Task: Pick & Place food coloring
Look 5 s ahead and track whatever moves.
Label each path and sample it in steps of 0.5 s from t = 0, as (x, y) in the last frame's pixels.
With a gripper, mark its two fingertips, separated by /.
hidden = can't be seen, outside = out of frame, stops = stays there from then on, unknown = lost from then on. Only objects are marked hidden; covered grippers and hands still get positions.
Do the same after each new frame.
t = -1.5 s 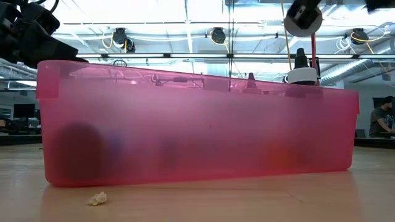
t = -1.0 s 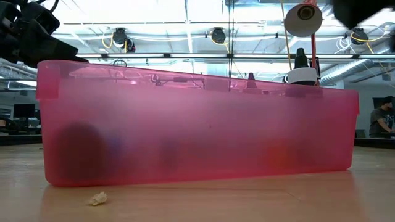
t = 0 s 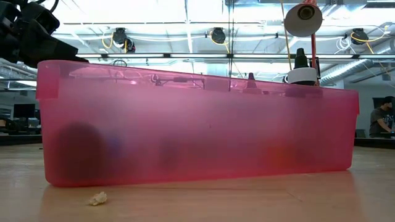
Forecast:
dark food coloring bottle with white label: hidden hidden (391, 31) (360, 27) (307, 21) (299, 18) (291, 15) (287, 13) (285, 13) (282, 12) (281, 13)
robot's left gripper: (91, 62)/(80, 51) (91, 62)/(80, 51) (92, 52)/(82, 39) (93, 44)/(82, 26) (119, 31)/(109, 12) outside outside (278, 19)/(287, 11) (267, 16)/(274, 14) (270, 12)/(277, 8) (276, 6)/outside
robot's right gripper: outside outside outside (351, 11)/(342, 17) (302, 18)/(297, 22) (290, 13)/(285, 16) (285, 7)/(280, 10) (277, 12)/(273, 14) stops

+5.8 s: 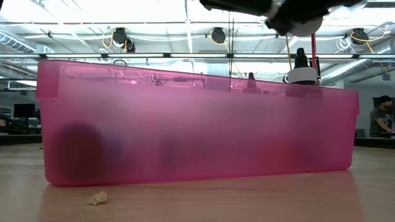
dark food coloring bottle with white label: (280, 14) (210, 44) (168, 62) hidden hidden hidden hidden hidden hidden hidden hidden
robot's left gripper: (271, 7)/(272, 5) (185, 33)/(183, 31) (160, 77)/(157, 76) (160, 99)/(158, 98) (158, 122)/(155, 122) (165, 129)/(163, 128) (172, 107)/(167, 97) outside (85, 23)/(64, 5) (74, 40)/(49, 24) (77, 43)/(55, 28)
robot's right gripper: (277, 9)/(271, 14) outside outside outside outside outside outside outside outside outside outside

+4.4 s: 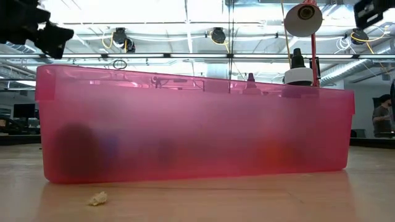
robot's left gripper: (74, 33)/(51, 16) (77, 42)/(54, 27) (82, 48)/(65, 35) stops

